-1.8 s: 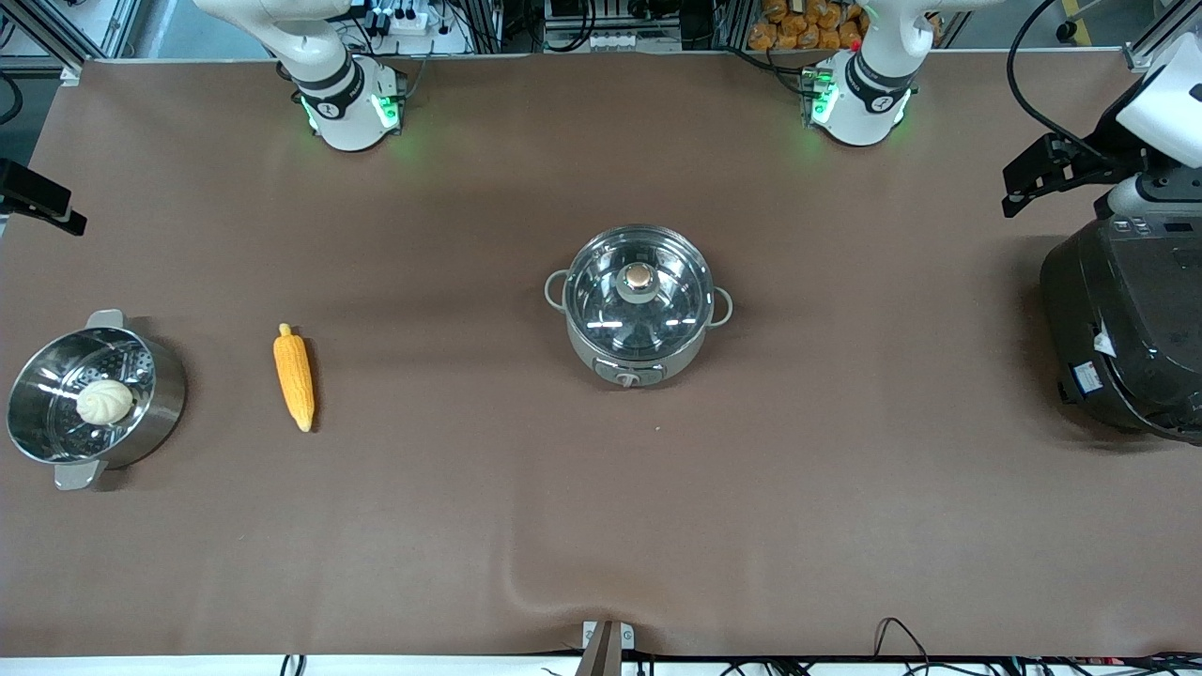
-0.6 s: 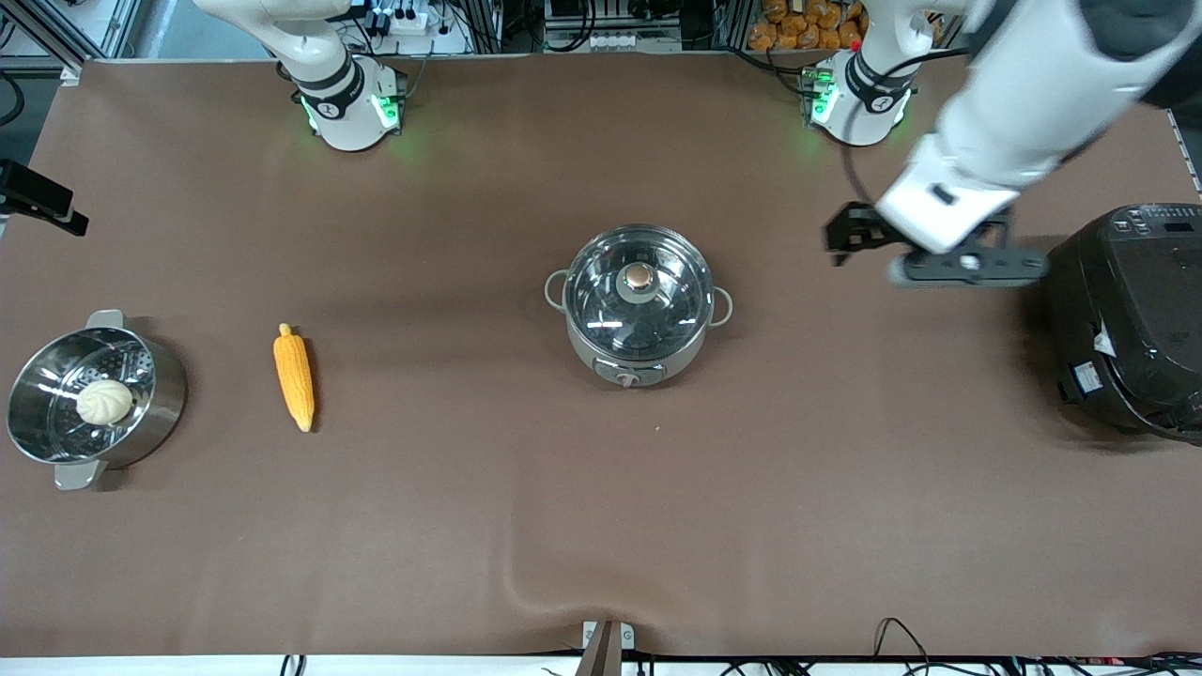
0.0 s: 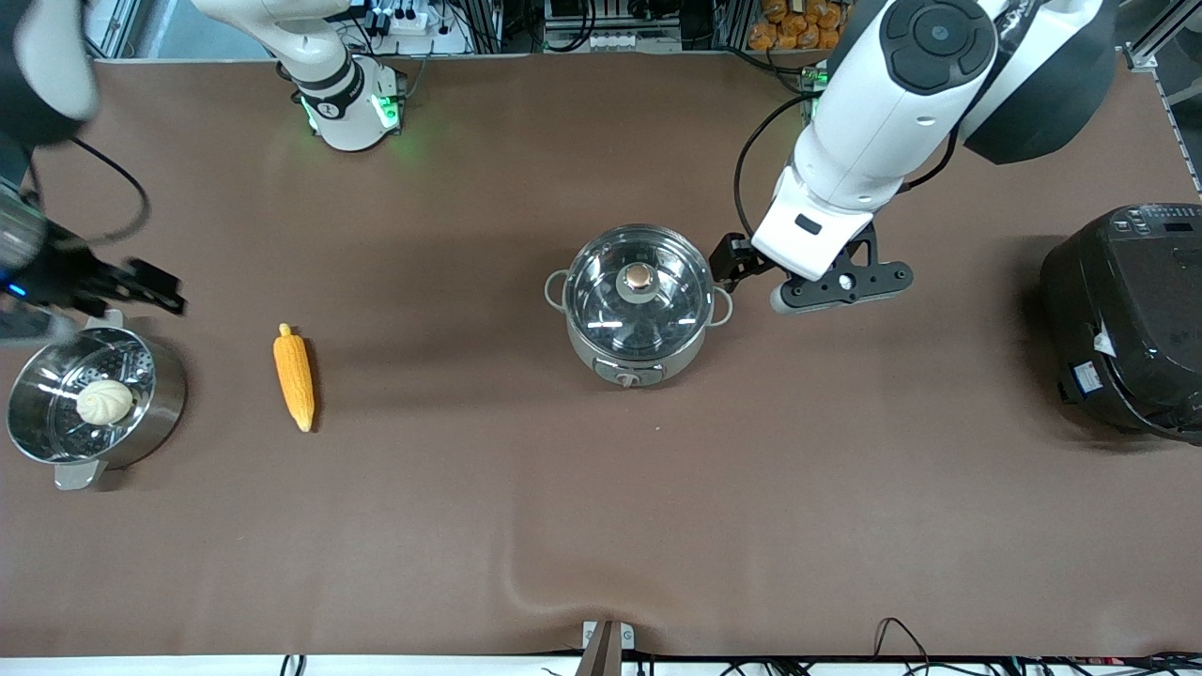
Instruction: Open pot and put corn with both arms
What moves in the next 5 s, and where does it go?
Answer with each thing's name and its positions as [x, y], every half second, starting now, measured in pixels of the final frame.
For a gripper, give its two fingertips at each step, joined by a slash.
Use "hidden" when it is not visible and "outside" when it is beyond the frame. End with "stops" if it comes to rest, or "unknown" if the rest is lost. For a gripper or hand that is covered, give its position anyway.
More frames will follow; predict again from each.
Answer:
yellow corn cob: [293, 377] [293, 377] [293, 377] [293, 377] [299, 377] [287, 373] [296, 374] [305, 368] [378, 349] [511, 324] [602, 309]
glass pot lid with knob: [639, 291] [639, 291] [639, 291] [639, 291] [639, 291] [639, 291] [639, 291] [656, 288] [755, 303] [862, 327] [898, 347]
robot's left gripper: [728, 287]/[798, 276] [708, 283]/[777, 270] [644, 275]/[708, 258] [611, 274]/[671, 260] [608, 287]/[663, 272] [619, 283]/[655, 274] [622, 285]/[650, 277] [625, 283]/[655, 275] [741, 277]/[777, 267] [863, 319]/[900, 310] [901, 341]/[937, 334]
robot's right gripper: [109, 313]/[181, 309] [203, 374]/[263, 365] [253, 371]/[303, 354] [258, 378]/[305, 359] [283, 379]/[315, 366] [282, 373]/[299, 366] [292, 369]/[311, 361] [294, 364]/[314, 357] [356, 351]/[376, 346] [516, 318]/[538, 316] [613, 294]/[634, 294]

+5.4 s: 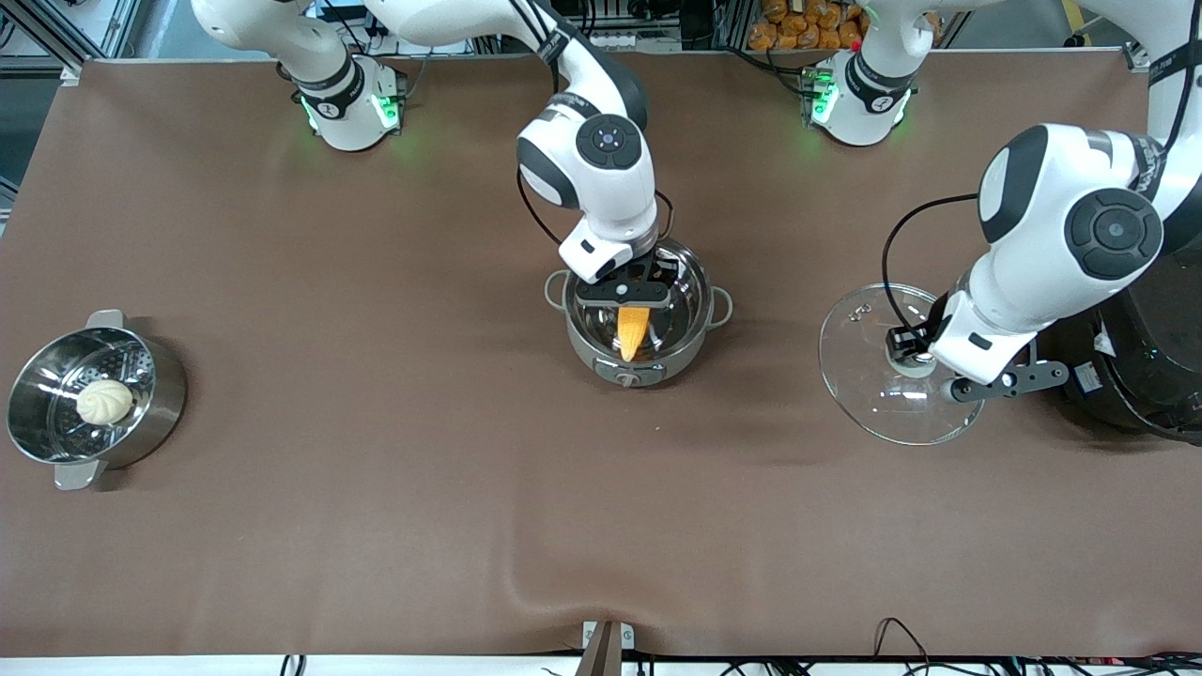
robot's left gripper: [899, 356]/[932, 349] [895, 370]/[926, 364] [888, 376]/[917, 371] [890, 372]/[918, 367] [882, 366]/[909, 363] [887, 375]/[942, 368] [950, 341]/[1027, 327] [979, 288]/[1064, 272] [1002, 268]/[1090, 261] [998, 250]/[1086, 243] [996, 247]/[1083, 241]
robot's right gripper: [626, 298]/[647, 298] [606, 299]/[656, 302] [491, 304]/[553, 312] [288, 348]/[353, 358] [159, 326]/[229, 330] [55, 262]/[129, 264] [53, 264]/[130, 264] [33, 253]/[112, 252] [8, 245]/[89, 244] outside/[81, 240] outside/[82, 238]

